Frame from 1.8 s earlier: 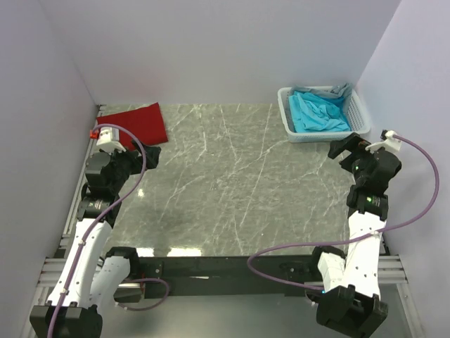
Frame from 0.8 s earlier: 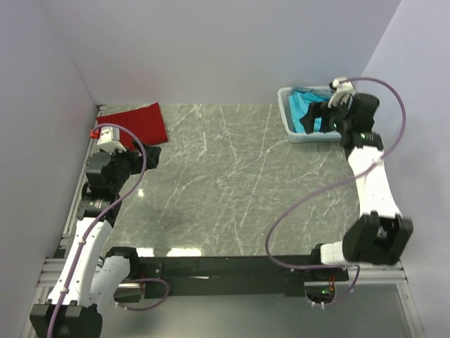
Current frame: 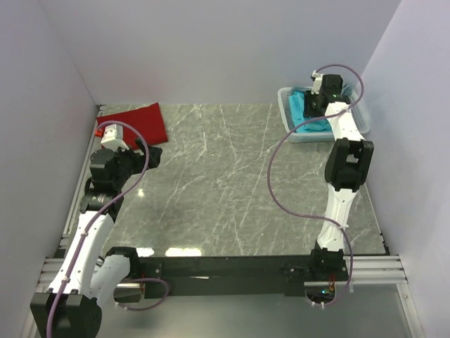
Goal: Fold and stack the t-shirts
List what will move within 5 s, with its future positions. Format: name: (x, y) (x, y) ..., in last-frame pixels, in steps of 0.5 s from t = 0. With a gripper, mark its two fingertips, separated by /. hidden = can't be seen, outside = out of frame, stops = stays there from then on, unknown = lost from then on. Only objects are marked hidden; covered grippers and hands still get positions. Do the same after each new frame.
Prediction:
turquoise t-shirt: (316, 113) (316, 113) (294, 142) (272, 172) (250, 201) (249, 220) (249, 226) (249, 225) (246, 217) (235, 159) (216, 110)
robot's left gripper: (140, 154)/(160, 149) (140, 154)/(161, 149) (139, 153)/(160, 148) (142, 151)/(162, 148) (144, 152)/(164, 150) (155, 154)/(174, 155) (175, 173)/(190, 173) (167, 197)/(179, 191) (170, 200)/(180, 194) (178, 196)/(188, 191) (174, 186)/(184, 183)
robot's right gripper: (303, 115)/(312, 115) (309, 113)/(309, 113) (298, 75)/(298, 75) (298, 83)/(298, 83) (282, 105)/(282, 105) (285, 146)/(302, 140) (250, 227)/(248, 207) (232, 232)/(230, 220) (227, 225)/(227, 225) (231, 105)/(231, 105) (257, 126)/(257, 126)

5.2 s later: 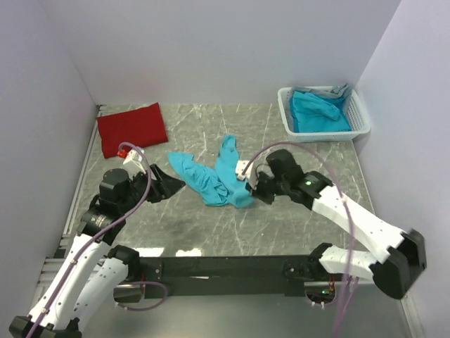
turquoise t-shirt: (214, 177) (223, 177) (224, 178) (225, 178) (236, 165) (282, 113) (278, 145) (280, 161) (238, 173) stops
robot's left gripper: (174, 185)/(184, 182) (188, 159)/(199, 155) (209, 143)/(220, 140) (213, 149)/(222, 146) (215, 127)/(215, 127) (192, 66)/(192, 66) (239, 123)/(239, 123) (212, 172)/(212, 172) (161, 180)/(172, 161) (170, 167)/(191, 161) (148, 156)/(175, 154)
robot's right gripper: (250, 194)/(250, 194) (283, 181)/(283, 181) (289, 184)/(289, 184) (288, 185)/(288, 185) (302, 153)/(302, 153) (393, 76)/(393, 76) (389, 55)/(389, 55) (296, 50)/(296, 50) (212, 103)/(227, 94) (255, 174)/(260, 154) (243, 226)/(241, 211)

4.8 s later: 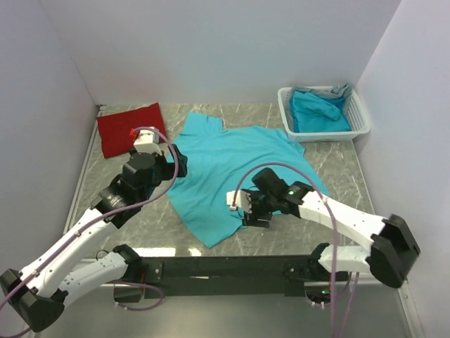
turquoise t-shirt: (239, 176) (239, 176) (238, 177) (223, 217) (223, 218) stops
robot's left gripper: (161, 158)/(186, 157) (136, 163)/(163, 159) (130, 164)/(158, 160) (125, 165)/(153, 159) (132, 164)/(159, 160) (143, 165)/(170, 164) (148, 166)/(173, 166) stops
robot's right gripper: (251, 224)/(250, 206) (233, 233)/(230, 221) (231, 233)/(231, 233) (201, 273)/(195, 265) (239, 202)/(242, 189) (290, 174)/(299, 172) (291, 170)/(295, 170) (270, 175)/(270, 175) (265, 180)/(270, 175) (239, 185)/(243, 179) (235, 193)/(238, 187)

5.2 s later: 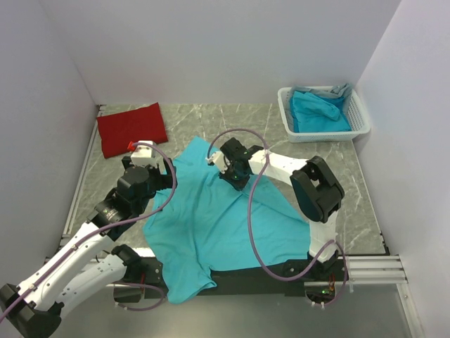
robot's left gripper: (149, 166)/(175, 167) (149, 166)/(175, 167) (149, 166)/(174, 167) (172, 135)/(191, 133) (183, 130)/(196, 127) (184, 134)/(195, 133) (192, 137)/(202, 137) (192, 137)/(200, 138) (194, 140)/(199, 141) (198, 143)/(198, 143) (180, 139)/(180, 139)
robot's right gripper: (237, 189)/(238, 188) (257, 173)/(257, 173) (291, 159)/(309, 150) (273, 163)/(286, 148) (277, 170)/(288, 159) (281, 171)/(293, 160) (284, 171)/(295, 161) (286, 171)/(297, 162) (286, 172)/(297, 163) (287, 171)/(298, 162) (293, 168)/(303, 163)

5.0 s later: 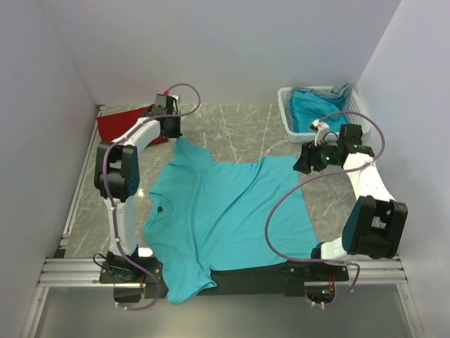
turquoise t-shirt: (223, 218) (223, 217) (223, 217) (223, 217) (223, 217) (223, 216) (224, 204) (221, 161) (216, 132) (215, 178) (212, 196)
robot's left gripper: (180, 137)/(180, 137) (186, 132)/(186, 132) (187, 132)/(187, 132) (187, 131)/(187, 131) (187, 131)/(187, 131) (186, 131)/(186, 131) (175, 124)/(175, 124) (145, 88)/(145, 88) (59, 68)/(59, 68) (58, 76)/(58, 76) (138, 124)/(138, 124)
robot's right gripper: (294, 168)/(304, 163) (291, 160)/(300, 157) (293, 160)/(299, 158) (292, 161)/(298, 159) (293, 161)/(293, 161) (292, 160)/(292, 160) (295, 137)/(295, 137) (313, 87)/(313, 87) (394, 77)/(394, 77) (374, 78)/(374, 78) (288, 127)/(288, 127)

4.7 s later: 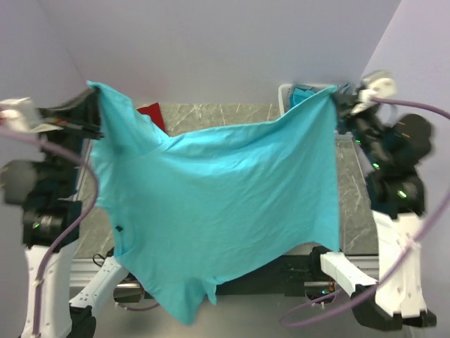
turquoise t-shirt: (212, 194) (212, 198) (209, 197) (206, 187) (206, 188) (206, 189) (206, 189) (205, 191) stops
robot's left gripper: (97, 85)/(97, 85) (144, 139)/(144, 139) (133, 125)/(133, 125) (136, 120)/(136, 120) (138, 125)/(138, 125) (139, 125)/(139, 125) (139, 131)/(139, 131) (137, 133)/(137, 133) (138, 145)/(138, 145) (136, 146)/(136, 146) (135, 148)/(135, 148)
robot's right gripper: (331, 92)/(331, 92) (272, 138)/(272, 138) (271, 120)/(271, 120) (272, 117)/(272, 117) (270, 119)/(270, 119) (268, 123)/(268, 123) (270, 124)/(270, 124) (271, 128)/(271, 128) (275, 129)/(275, 129) stops

